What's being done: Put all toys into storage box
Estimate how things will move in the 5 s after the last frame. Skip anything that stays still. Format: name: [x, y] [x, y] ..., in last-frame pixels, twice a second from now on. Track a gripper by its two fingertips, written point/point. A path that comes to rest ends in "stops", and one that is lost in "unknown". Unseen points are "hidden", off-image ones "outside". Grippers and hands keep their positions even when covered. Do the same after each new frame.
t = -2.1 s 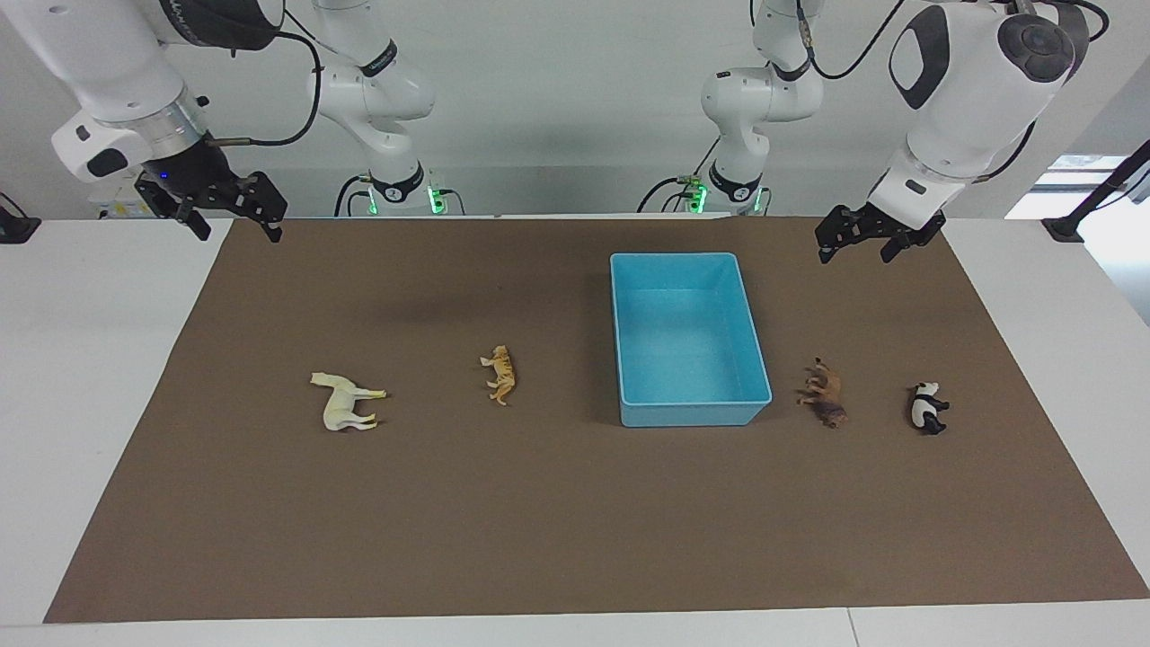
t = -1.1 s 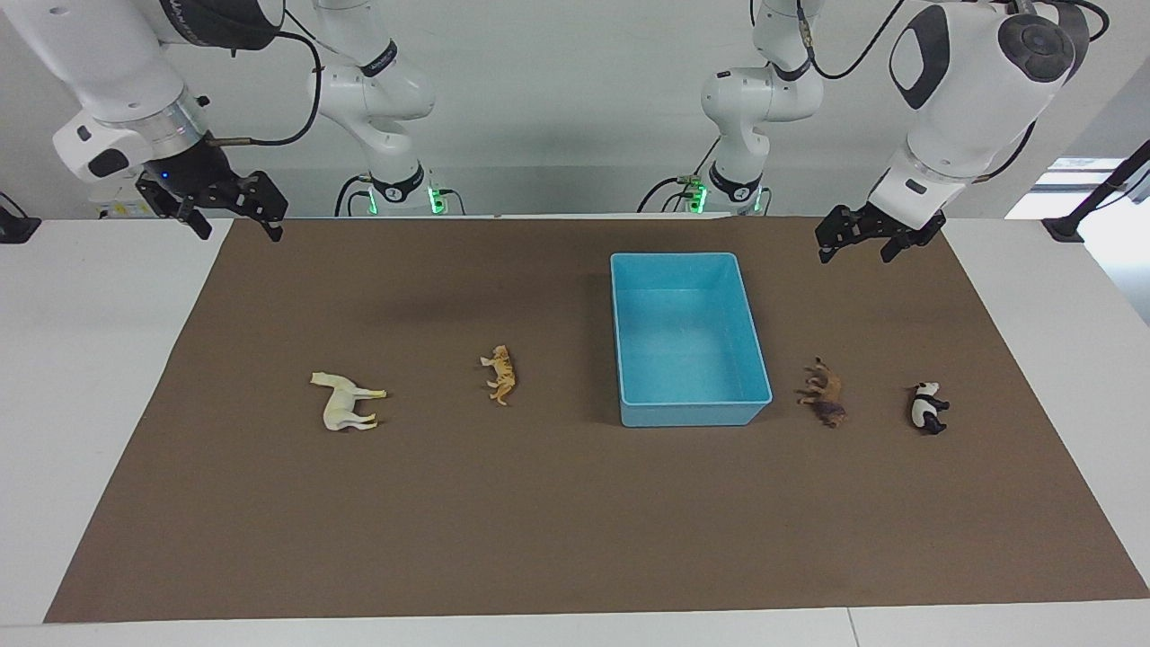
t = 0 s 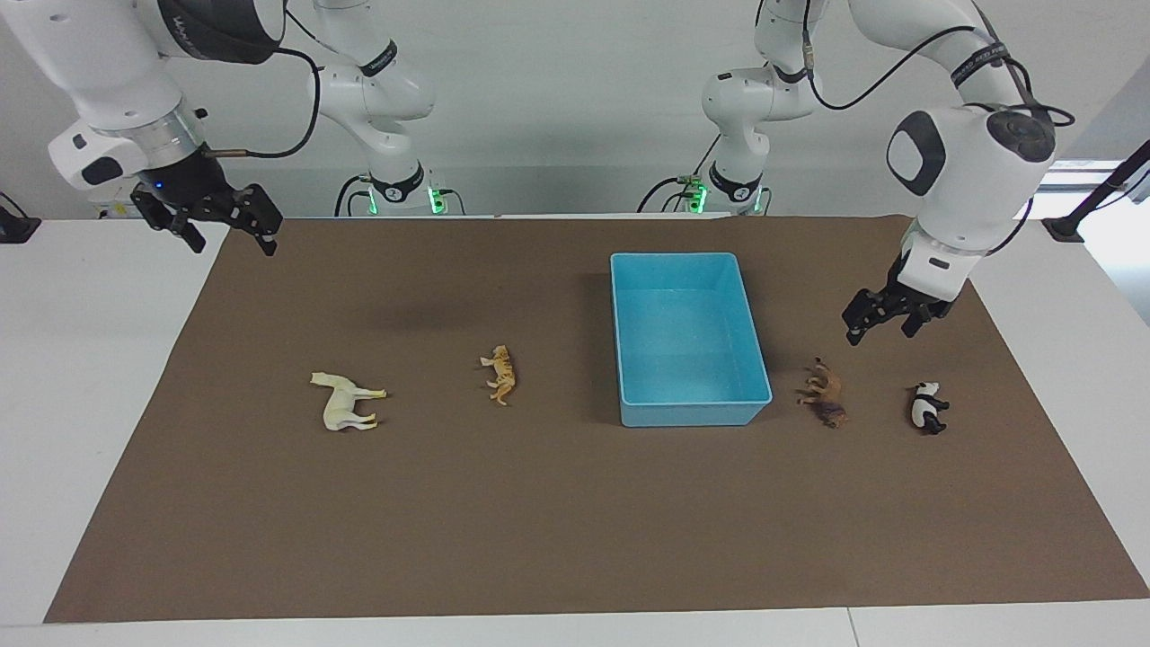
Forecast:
cream toy horse: [345, 401] [345, 401] [345, 401] [345, 401] [345, 401] [348, 401] [362, 399] [532, 345] [670, 318] [695, 329] [695, 332]
brown toy lion: [823, 394] [823, 394] [824, 394] [830, 391] [812, 370] [720, 341] [688, 356] [681, 359] [681, 360] [674, 365] [668, 368]
robot's left gripper: [855, 341]/[906, 333] [818, 396]/[863, 389] [814, 410]/[858, 402] [824, 417]/[844, 413] [824, 391]/[844, 382] [703, 361]/[726, 350] [752, 365]/[797, 345] [912, 376]/[962, 366] [920, 395]/[970, 389] [902, 395]/[948, 390] [911, 398]/[927, 397]
robot's right gripper: [201, 247]/[268, 250] [256, 328]/[316, 327] [308, 390]/[361, 391] [320, 406]/[371, 405] [323, 413]/[374, 408] [332, 416]/[369, 412] [341, 416]/[363, 413] [501, 362]/[525, 360] [676, 316]/[698, 312] [652, 301]/[702, 304] [541, 332]/[597, 339]

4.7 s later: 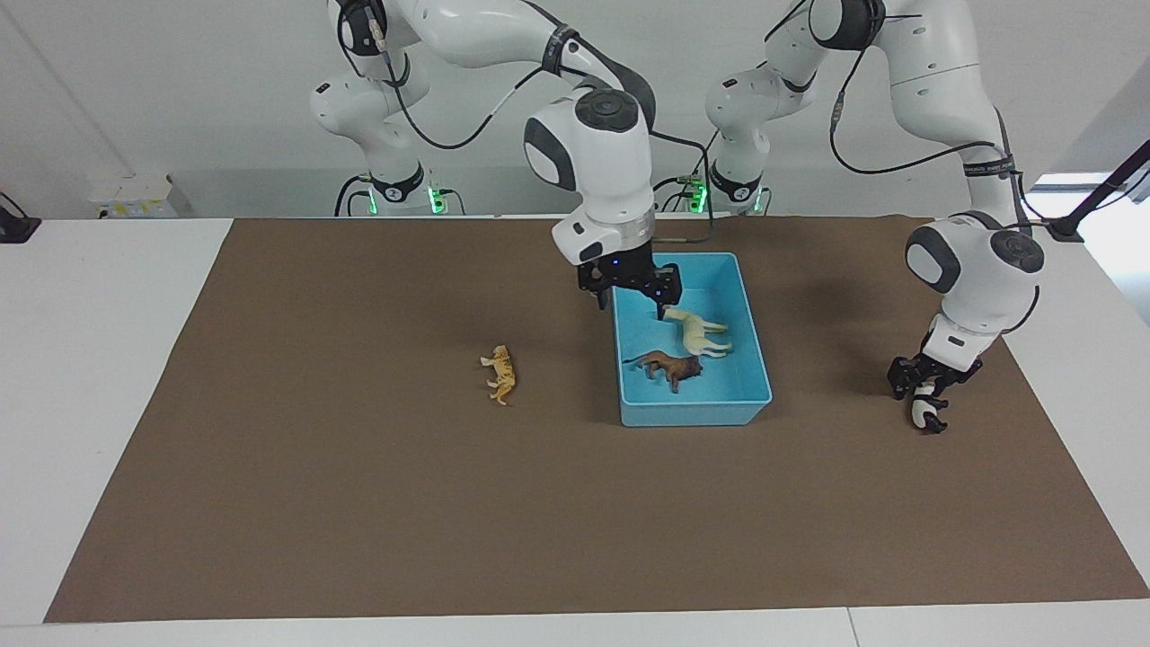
orange toy tiger: [501, 374] [501, 374] [501, 374] [501, 374] [494, 375] [547, 343] [673, 315] [642, 322] stops
black and white toy panda: [927, 408] [925, 408] [792, 355] [715, 386] [687, 398] stops
robot's left gripper: [901, 397]/[935, 393] [903, 397]/[918, 394] [771, 345]/[786, 338] [704, 335]/[741, 315] [799, 279]/[851, 265] [822, 250]/[879, 244] [826, 256]/[882, 251] stops
robot's right gripper: [605, 307]/[658, 317] [499, 364]/[553, 366] [470, 371]/[518, 370] [471, 376]/[519, 374] [489, 383]/[506, 382] [525, 354]/[544, 354] [665, 326]/[690, 323] [625, 306]/[680, 308] [389, 370]/[452, 363] [270, 308]/[335, 303] [239, 259]/[305, 259]

